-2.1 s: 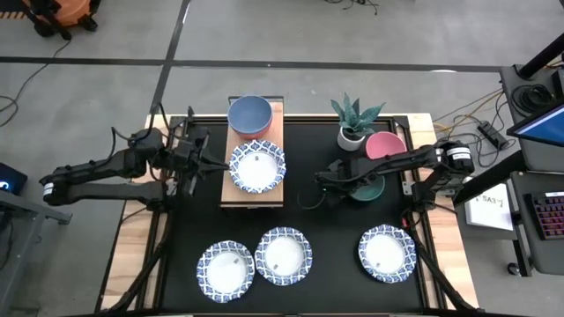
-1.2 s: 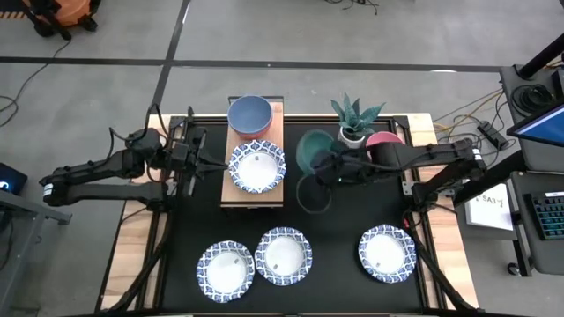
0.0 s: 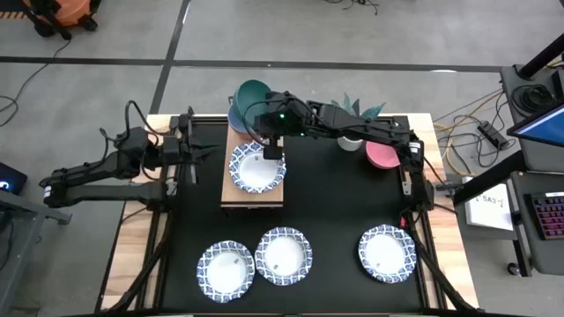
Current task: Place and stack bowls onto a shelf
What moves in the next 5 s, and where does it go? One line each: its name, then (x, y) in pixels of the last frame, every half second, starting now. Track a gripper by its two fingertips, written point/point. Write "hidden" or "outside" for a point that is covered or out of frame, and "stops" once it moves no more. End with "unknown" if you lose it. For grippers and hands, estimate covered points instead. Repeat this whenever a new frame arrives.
left gripper: (222, 144)/(222, 147) (224, 144)/(224, 147) (236, 145)/(236, 148) (237, 142)/(237, 144) (238, 140)/(238, 143) (238, 140)/(238, 143) (239, 142)/(239, 145) (240, 148)/(240, 150) (240, 153)/(240, 155) stops
right gripper: (255, 122)/(253, 125) (255, 123)/(254, 128) (264, 115)/(263, 126) (265, 110)/(265, 115) (265, 109)/(266, 112) (265, 110)/(266, 113) (267, 110)/(268, 113) (278, 131)/(279, 134) (298, 161)/(298, 164) (304, 190)/(306, 194) (290, 217)/(296, 225)

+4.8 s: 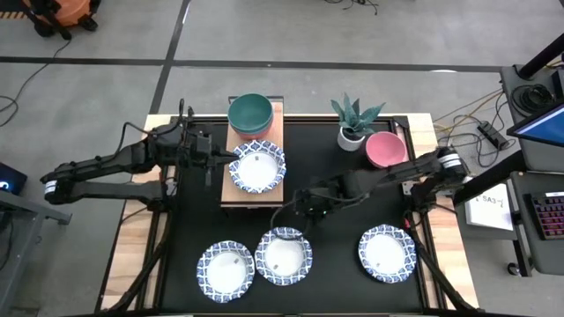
blue-rimmed white plate: (284, 256) (284, 256) (283, 258) (280, 245) (278, 221) (275, 198) (270, 157) (266, 163) (266, 163) (263, 168) (263, 168)
left gripper: (240, 156)/(240, 158) (236, 156)/(236, 159) (233, 156)/(233, 159) (231, 155)/(231, 157) (230, 153)/(230, 155) (229, 151)/(229, 153) stops
right gripper: (294, 206)/(298, 212) (288, 228)/(297, 232) (289, 239)/(296, 238) (292, 227)/(296, 226) (294, 203)/(298, 204) (297, 180)/(300, 182) (291, 145)/(293, 149) (283, 145)/(286, 148) (285, 143)/(288, 148) (284, 143)/(290, 151) (299, 152)/(301, 158)

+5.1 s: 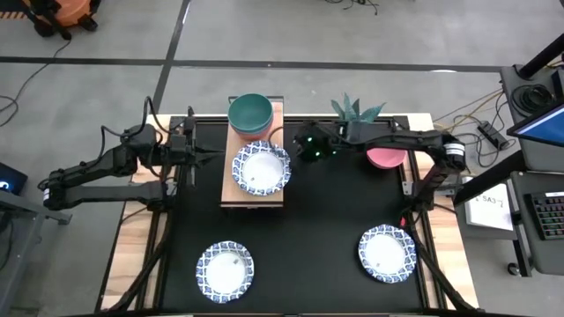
pink bowl: (385, 150) (385, 150) (385, 150) (385, 150) (384, 151) (383, 153) (382, 154) (342, 159) (304, 132) (278, 108) (260, 97)
blue-rimmed white plate: (263, 168) (250, 172) stops
right gripper: (293, 158)/(294, 163) (282, 164)/(283, 167) (321, 162)/(319, 168) (360, 159)/(354, 169) (364, 160)/(359, 168) (368, 160)/(364, 166) (372, 160)/(368, 165) (338, 169)/(335, 173) (304, 150)/(302, 153) (278, 129)/(277, 132) (262, 117)/(260, 121)

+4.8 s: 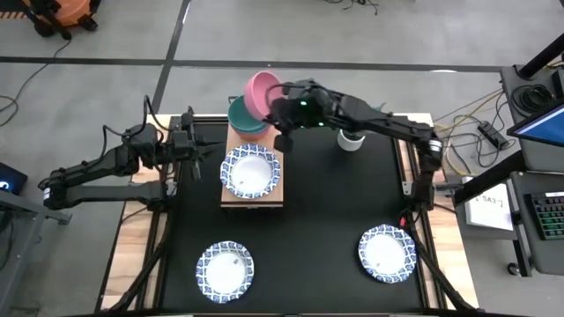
pink bowl: (264, 96) (256, 99) (251, 104) stops
left gripper: (227, 142)/(227, 144) (227, 142)/(227, 144) (228, 141)/(228, 143) (232, 136)/(232, 138) (242, 114)/(242, 117) (245, 99)/(245, 101) (249, 102)/(249, 104) (249, 104)/(249, 106) (256, 114)/(256, 117) (236, 151)/(236, 153) (239, 183)/(239, 186)
right gripper: (264, 117)/(263, 121) (258, 118)/(256, 122) (259, 121)/(257, 129) (260, 129)/(259, 140) (262, 158)/(263, 164) (271, 176)/(272, 180) (277, 177)/(277, 184) (279, 178)/(279, 186) (279, 180)/(279, 188) (293, 185)/(294, 189) (320, 201)/(323, 208)

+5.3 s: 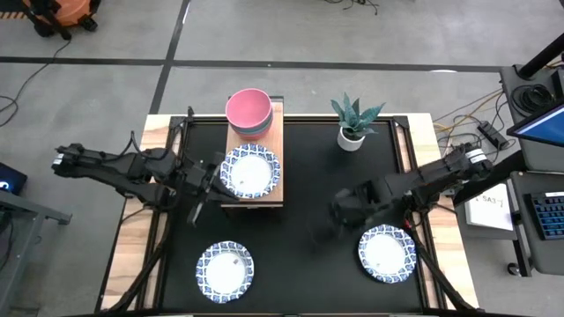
blue-rimmed white plate: (387, 254) (387, 254) (370, 239) (353, 224) (336, 209) (288, 172) (259, 163) (253, 167) stops
left gripper: (240, 197)/(239, 201) (244, 198)/(241, 203) (246, 199)/(243, 206) (248, 199)/(244, 209) (249, 200)/(245, 212) (232, 192)/(231, 206) (224, 188)/(223, 203) (229, 193)/(227, 208) (238, 202)/(234, 216) (245, 218)/(239, 232) (238, 260)/(227, 272)
right gripper: (336, 215)/(342, 224) (366, 251)/(358, 258) (354, 243)/(348, 249) (342, 235)/(338, 240) (330, 227)/(328, 231) (292, 193)/(291, 196) (270, 178)/(270, 182) (274, 185)/(275, 192) (289, 198)/(291, 209) (304, 211)/(305, 225) (317, 224)/(315, 238)

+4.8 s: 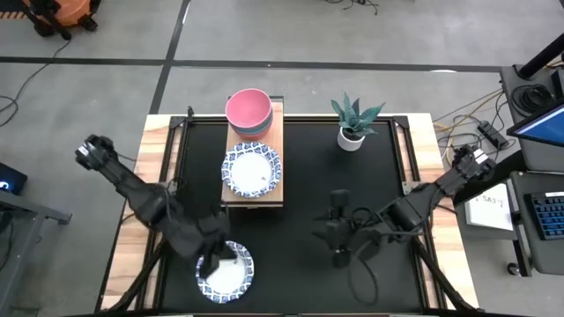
blue-rimmed white plate: (226, 271) (226, 271) (226, 271) (226, 271) (227, 271) (233, 269) (249, 241) (264, 183) (254, 161) (253, 166) (252, 168)
left gripper: (241, 247)/(233, 260) (232, 272)/(221, 284) (222, 282)/(216, 297) (221, 284)/(217, 295) (221, 286)/(218, 292) (223, 286)/(222, 291) (235, 261)/(236, 265) (252, 204)/(254, 207) (250, 182)/(252, 186) (248, 184)/(250, 193) (248, 197)/(253, 210)
right gripper: (313, 219)/(312, 233) (320, 231)/(319, 245) (323, 241)/(324, 254) stops

